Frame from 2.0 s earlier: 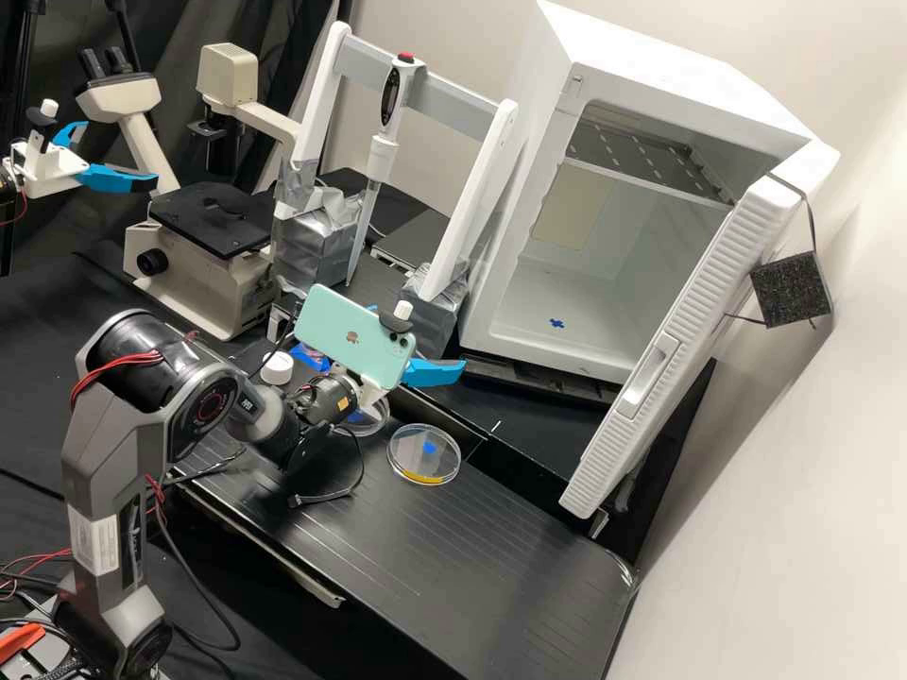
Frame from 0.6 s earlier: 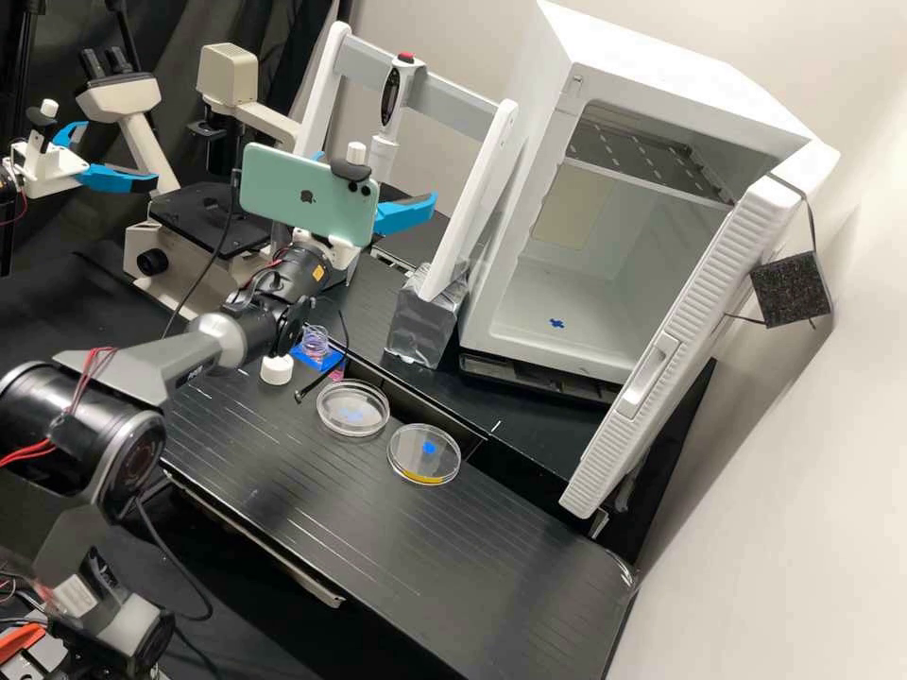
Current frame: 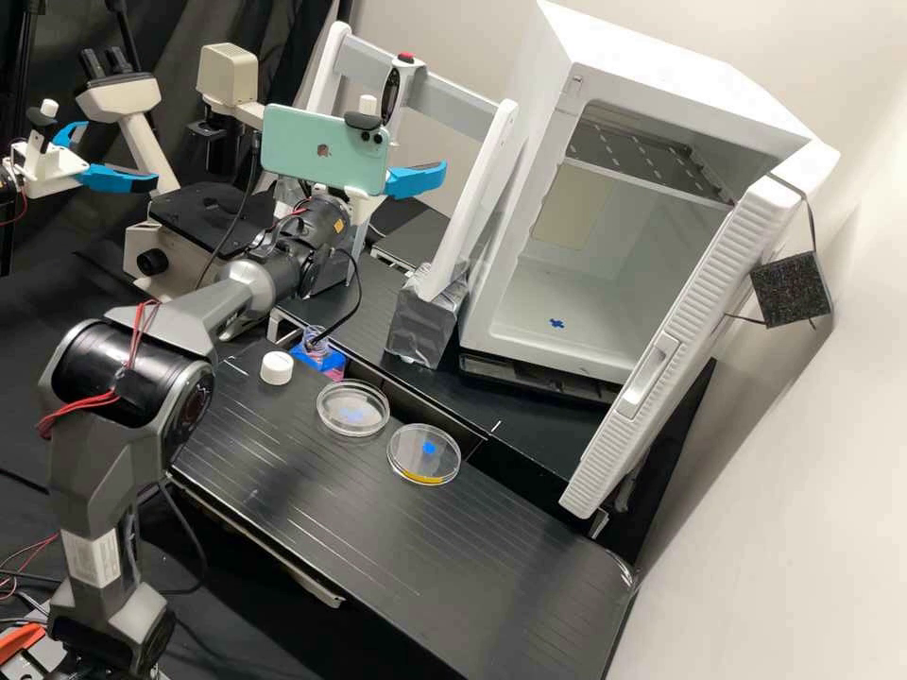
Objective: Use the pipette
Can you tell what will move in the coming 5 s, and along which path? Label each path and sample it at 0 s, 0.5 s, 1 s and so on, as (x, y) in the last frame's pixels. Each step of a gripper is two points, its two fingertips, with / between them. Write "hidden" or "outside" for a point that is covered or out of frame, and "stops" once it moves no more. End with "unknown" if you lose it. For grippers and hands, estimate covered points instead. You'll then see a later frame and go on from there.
white pipette with red button: (383, 150) (383, 150) (383, 150) (383, 150) (385, 150) (386, 147) (387, 143) (388, 138) (396, 141) (405, 146) (409, 145)
robot's right gripper: (407, 154)/(380, 146) (419, 151)/(393, 143) (419, 149)/(393, 141) (414, 148)/(388, 140) (406, 152)/(380, 145) (405, 152)/(378, 145) (401, 150)/(374, 142) (409, 143)/(383, 133) (410, 150)/(384, 138) (423, 151)/(397, 137) (437, 146)/(411, 131)

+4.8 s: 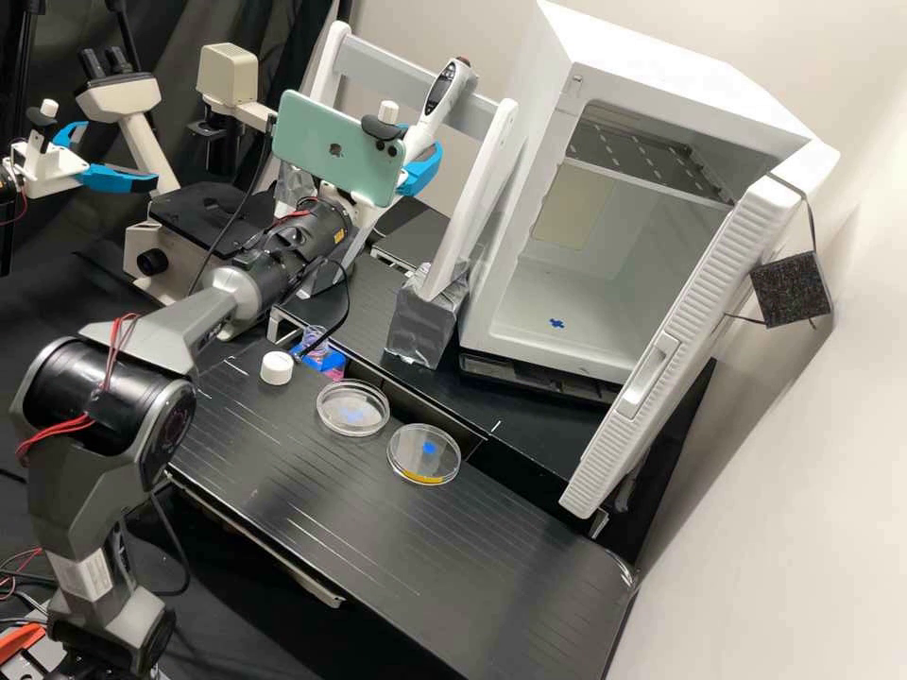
white pipette with red button: (411, 149) (407, 140) (390, 116) (388, 128) (386, 140) (384, 152) (390, 154) stops
robot's right gripper: (432, 149)/(406, 135) (431, 140)/(405, 125) (416, 111)/(389, 99) (406, 118)/(379, 107) (399, 142)/(373, 130) (433, 173)/(337, 125) (448, 154)/(350, 115) (448, 162)/(352, 128) (409, 160)/(384, 151) stops

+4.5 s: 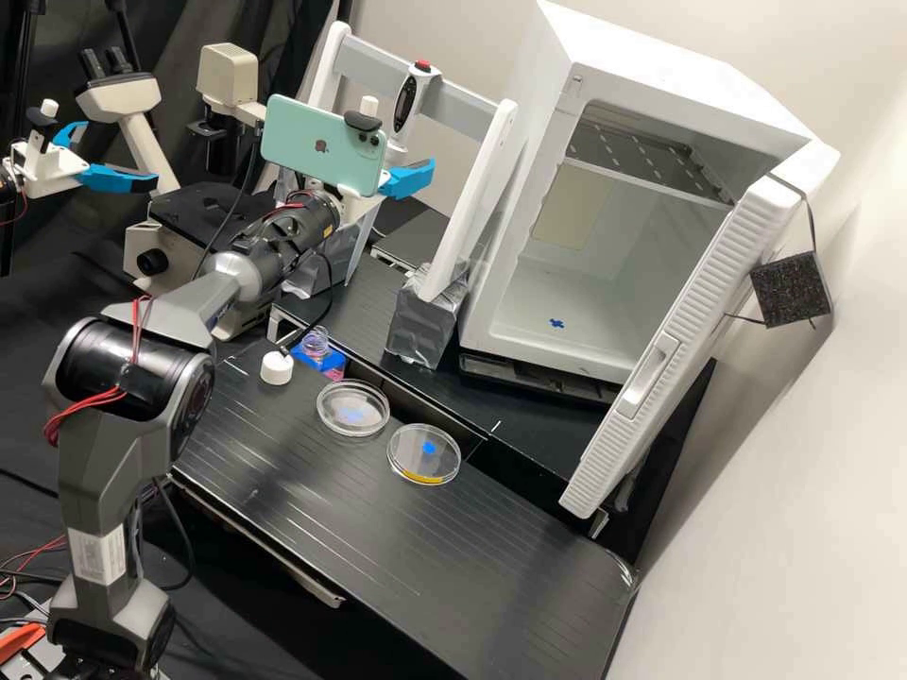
white pipette with red button: (390, 154) (392, 155) (393, 156) (395, 157) (398, 149) (401, 151) (405, 156) (403, 162) (388, 180) (373, 186) (363, 191)
robot's right gripper: (413, 156)/(388, 145) (413, 158)/(388, 147) (415, 160)/(390, 149) (414, 157)/(389, 147) (416, 149)/(390, 138) (415, 147)/(389, 134) (427, 139)/(401, 125) (418, 172)/(392, 156) (404, 187)/(378, 172) (390, 191)/(363, 175) (377, 197)/(351, 182)

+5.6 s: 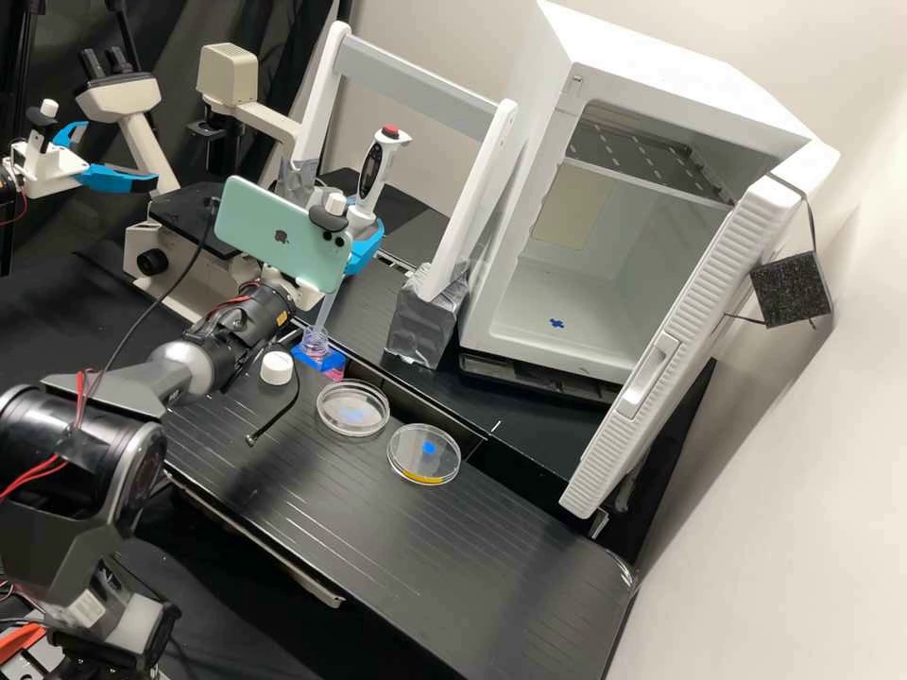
white pipette with red button: (359, 221) (357, 242) (335, 252) (337, 230) (339, 207) (350, 217) (367, 249) (360, 219) (368, 151) (393, 125) (378, 110)
robot's right gripper: (375, 226)/(350, 211) (375, 245)/(350, 230) (353, 257)/(327, 243) (355, 248)/(329, 234) (359, 209)/(330, 195) (366, 210)/(334, 197) (387, 253)/(356, 239) (388, 244)/(357, 230) (380, 155)/(349, 145) (417, 141)/(389, 130) (401, 105)/(373, 95)

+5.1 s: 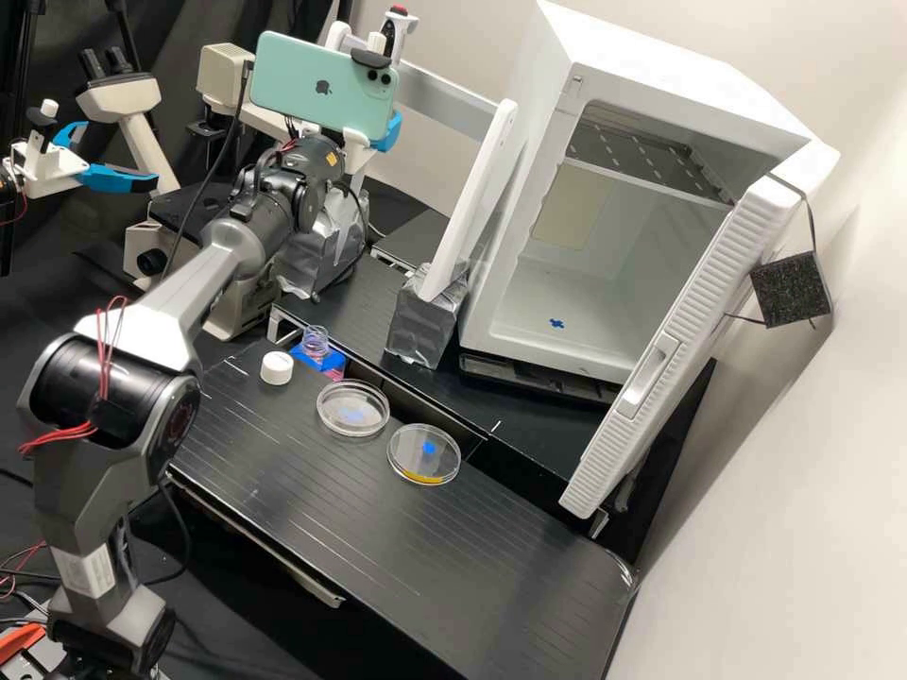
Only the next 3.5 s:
white pipette with red button: (373, 108) (374, 127) (379, 130) (387, 137) (387, 142) (385, 149) stops
robot's right gripper: (397, 111)/(369, 101) (391, 134)/(364, 123) (400, 133)/(373, 122) (405, 142)/(379, 130) (403, 143)/(376, 131) (404, 155)/(378, 143) (441, 182)/(346, 135) (445, 193)/(347, 144)

